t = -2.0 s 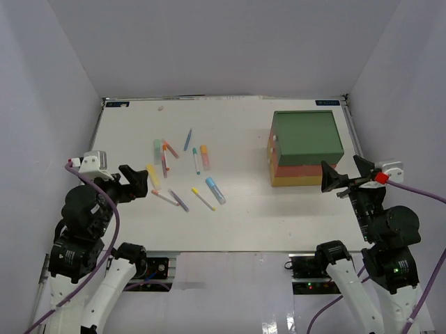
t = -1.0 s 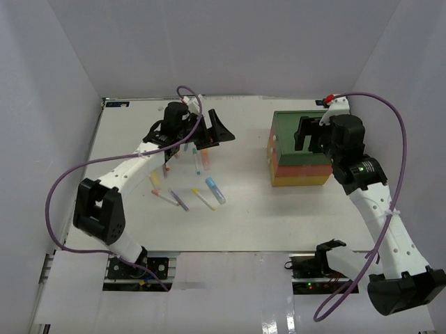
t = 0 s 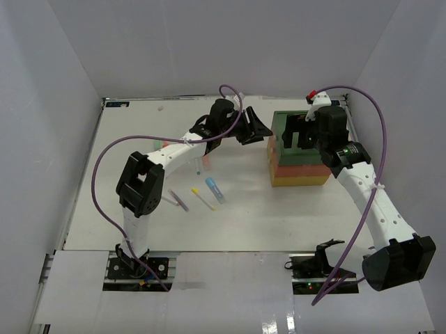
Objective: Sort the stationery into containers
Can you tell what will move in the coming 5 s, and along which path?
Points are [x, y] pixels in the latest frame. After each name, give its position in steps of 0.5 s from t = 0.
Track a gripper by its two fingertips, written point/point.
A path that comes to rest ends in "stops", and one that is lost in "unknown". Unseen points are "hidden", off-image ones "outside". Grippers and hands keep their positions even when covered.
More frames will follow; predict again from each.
robot's left gripper: [263, 138]/[272, 133] [269, 137]/[276, 133] [270, 140]/[276, 136] [272, 142]/[278, 139] [274, 141]/[278, 139] [275, 141]/[277, 140] [276, 141]/[276, 141] [273, 147]/[273, 147] [269, 144]/[275, 141] [274, 136]/[279, 135] [272, 139]/[277, 137]
robot's right gripper: [283, 135]/[308, 133] [281, 134]/[306, 131] [279, 134]/[302, 130] [278, 135]/[301, 132] [275, 137]/[297, 134] stops

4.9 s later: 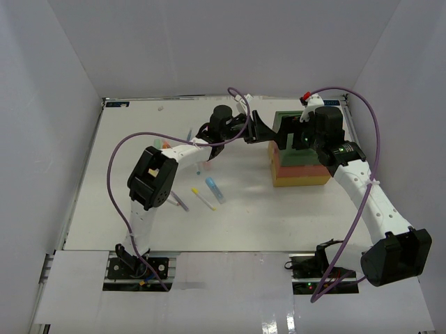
green drawer: [307, 139] [307, 139] [307, 139] [307, 139] [307, 139] [305, 139] [296, 140] [286, 141] stops
robot's left gripper: [273, 138]/[278, 136] [273, 140]/[278, 138] [275, 139]/[279, 138] [276, 140]/[279, 139] [277, 139]/[279, 139] [275, 139]/[277, 139] [266, 141]/[268, 140] [255, 143]/[257, 142] [252, 145]/[254, 143] [245, 146]/[250, 143] [199, 143]/[217, 139]

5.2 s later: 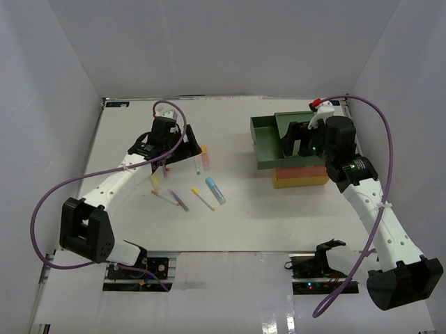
purple pen: [178, 200] [178, 200] [178, 200] [179, 200] [184, 198] [198, 171] [230, 124] [261, 131] [264, 139] stops
robot's left gripper: [181, 157]/[200, 150] [170, 186]/[182, 179] [170, 193]/[180, 186] [171, 195]/[180, 189] [179, 190]/[181, 189] [191, 164]/[193, 163] [237, 102]/[238, 101] [262, 120]/[265, 118] [252, 121]/[269, 113] [178, 139]/[197, 133] [161, 163]/[173, 159]
robot's right gripper: [281, 140]/[303, 137] [281, 146]/[303, 142] [281, 148]/[303, 144] [281, 148]/[303, 144] [282, 149]/[304, 145] [282, 148]/[305, 144] [286, 147]/[309, 142] [294, 147]/[318, 140] [295, 148]/[320, 141] [294, 150]/[319, 143] [293, 153]/[317, 145]

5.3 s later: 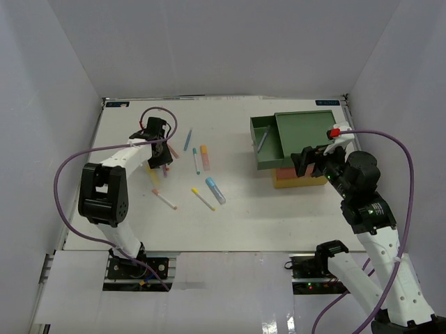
pink pen: [164, 165] [164, 165] [163, 165] [164, 165] [164, 165] [165, 157] [195, 133] [251, 127] [261, 135] [259, 139] [259, 139]
robot's left gripper: [159, 166]/[167, 163] [161, 168]/[166, 166] [160, 164]/[164, 162] [160, 163]/[163, 162] [161, 166]/[164, 165] [164, 165]/[166, 164] [197, 130]/[198, 130] [261, 119]/[262, 119] [262, 129]/[275, 122] [214, 129]/[231, 122] [174, 151]/[185, 145]

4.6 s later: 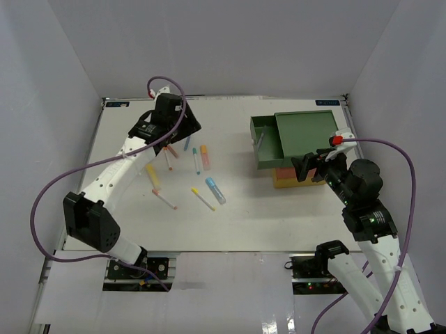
orange pen: [170, 148] [170, 148] [170, 148] [171, 148] [172, 148] [178, 146] [226, 108] [256, 118] [268, 131] hidden hidden
robot's left gripper: [186, 133]/[201, 126] [172, 156]/[181, 151] [171, 152]/[178, 147] [167, 152]/[173, 147] [169, 149]/[172, 147] [174, 148]/[176, 147] [228, 107]/[229, 106] [262, 119]/[263, 118] [261, 128]/[269, 124] [239, 122]/[256, 118] [180, 125]/[197, 125]

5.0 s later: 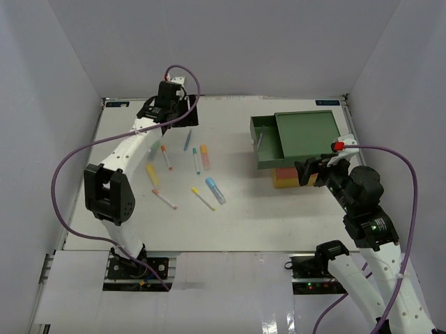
blue pen: [188, 139] [188, 139] [188, 139] [188, 139] [201, 130] [236, 114] [257, 125] hidden hidden hidden hidden
robot's left gripper: [180, 122]/[197, 121] [180, 144]/[193, 145] [180, 139]/[192, 140] [186, 138]/[187, 138] [196, 128]/[198, 128] [243, 115]/[244, 115] [261, 121]/[263, 119] [261, 125]/[268, 122] [229, 126]/[236, 126] [236, 141]/[241, 142] [249, 139]/[254, 140]
robot's right gripper: [296, 161]/[321, 154] [296, 163]/[321, 156] [295, 165]/[319, 158] [294, 166]/[318, 159] [294, 166]/[318, 159] [294, 165]/[318, 158] [294, 165]/[318, 158] [292, 163]/[315, 157] [290, 141]/[314, 138] stops

